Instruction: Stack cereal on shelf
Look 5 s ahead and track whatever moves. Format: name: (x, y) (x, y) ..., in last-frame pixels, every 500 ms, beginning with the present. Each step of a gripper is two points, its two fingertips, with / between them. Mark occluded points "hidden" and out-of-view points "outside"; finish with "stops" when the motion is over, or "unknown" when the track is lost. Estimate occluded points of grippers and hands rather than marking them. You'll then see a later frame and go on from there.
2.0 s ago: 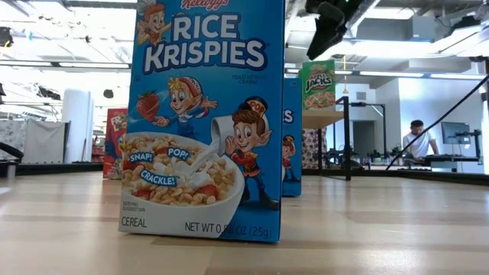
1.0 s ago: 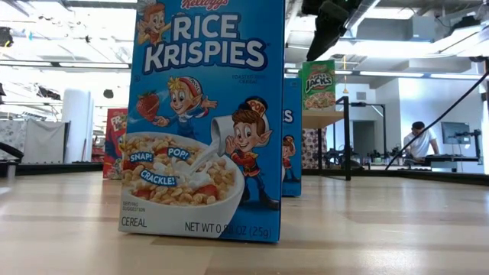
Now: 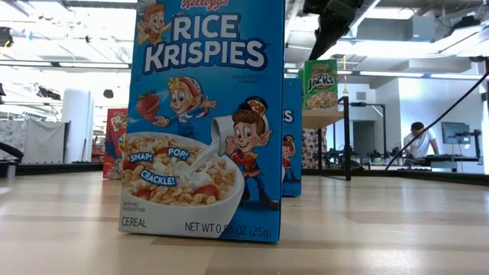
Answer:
robot's right gripper: (310, 58)/(309, 62) (309, 58)/(308, 62) (310, 43)/(311, 44) (322, 63)/(325, 63) (322, 69)/(325, 69) (323, 70)/(326, 69) (323, 70)/(326, 69) (320, 73)/(324, 72) (323, 73)/(326, 70) stops

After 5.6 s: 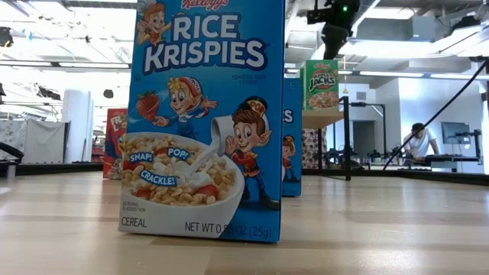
robot's left gripper: (231, 14)/(238, 8) (231, 16)/(237, 10) (255, 47)/(263, 41) (268, 64)/(275, 59) (274, 68)/(282, 62) (279, 65)/(287, 59) (282, 69)/(290, 63) (283, 75)/(292, 68) (280, 77)/(289, 71) (250, 30)/(258, 24) (225, 4)/outside
robot's right gripper: (323, 68)/(326, 65) (325, 65)/(327, 62) (329, 66)/(331, 63) (321, 63)/(324, 60) (306, 54)/(310, 52) (299, 50)/(304, 48) (297, 48)/(302, 46) (297, 48)/(302, 46) (296, 47)/(301, 46) (286, 42)/(292, 43) (272, 40)/(279, 42)

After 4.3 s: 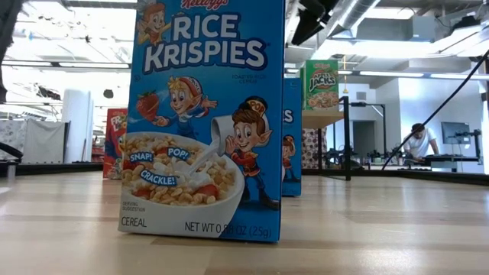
robot's left gripper: (265, 49)/(272, 44) (233, 9)/(240, 3) (220, 7)/(227, 2) (219, 9)/(226, 4) (218, 11)/(225, 6) (219, 11)/(225, 6) (219, 11)/(225, 6) (219, 11)/(225, 6) (218, 14)/(224, 9) (215, 11)/(221, 5) outside
robot's right gripper: (292, 44)/(296, 44) (275, 37)/(282, 39) (272, 52)/(278, 54) (275, 54)/(285, 60) (275, 64)/(288, 70) (275, 68)/(289, 73) (280, 71)/(294, 74) (282, 72)/(296, 75) (281, 67)/(293, 70) (291, 49)/(299, 53) (304, 19)/(312, 28)

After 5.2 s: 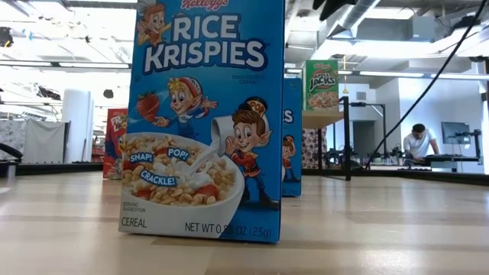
robot's right gripper: (313, 10)/(320, 22) outside/(320, 7) (325, 1)/(325, 22) (317, 13)/(316, 33) (297, 47)/(293, 62) (297, 76)/(292, 86) (298, 78)/(290, 88) (295, 82)/(288, 89) (272, 84)/(271, 90) (267, 83)/(267, 89) (269, 108)/(269, 111)

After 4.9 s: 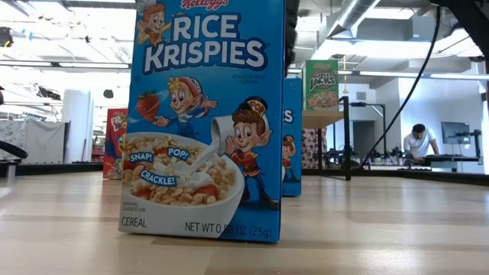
blue cereal box: hidden hidden hidden hidden hidden hidden hidden hidden (266, 73) (270, 59) (269, 62)
robot's right gripper: (269, 102)/(269, 106) (271, 113)/(271, 115) (275, 114)/(276, 116) (274, 118)/(274, 121) (272, 120)/(273, 123) (267, 106)/(269, 110) (266, 74)/(268, 81) (266, 59)/(268, 66) (271, 60)/(272, 67) (277, 41)/(279, 47) (278, 41)/(278, 41)

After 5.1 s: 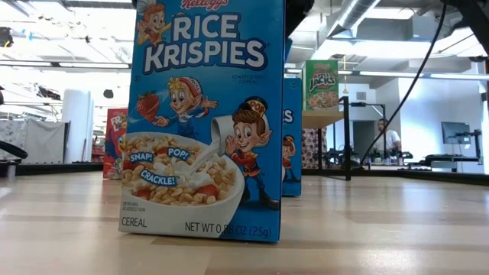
blue cereal box: (269, 63) (270, 70) (274, 73) (275, 75) (270, 83) (271, 84) (271, 84) (270, 84) (270, 84) (268, 84) hidden
robot's left gripper: (175, 1)/outside (175, 3)/outside (175, 3)/outside (186, 6)/outside (189, 3)/outside (189, 3)/outside (189, 3)/outside (189, 3)/outside (187, 7)/outside stops
robot's right gripper: (279, 44)/(278, 44) (281, 50)/(278, 48) (284, 53)/(281, 53) (285, 55)/(282, 56) (279, 64)/(276, 65) (280, 65)/(276, 65) (279, 65)/(275, 64) (275, 64)/(272, 64) stops

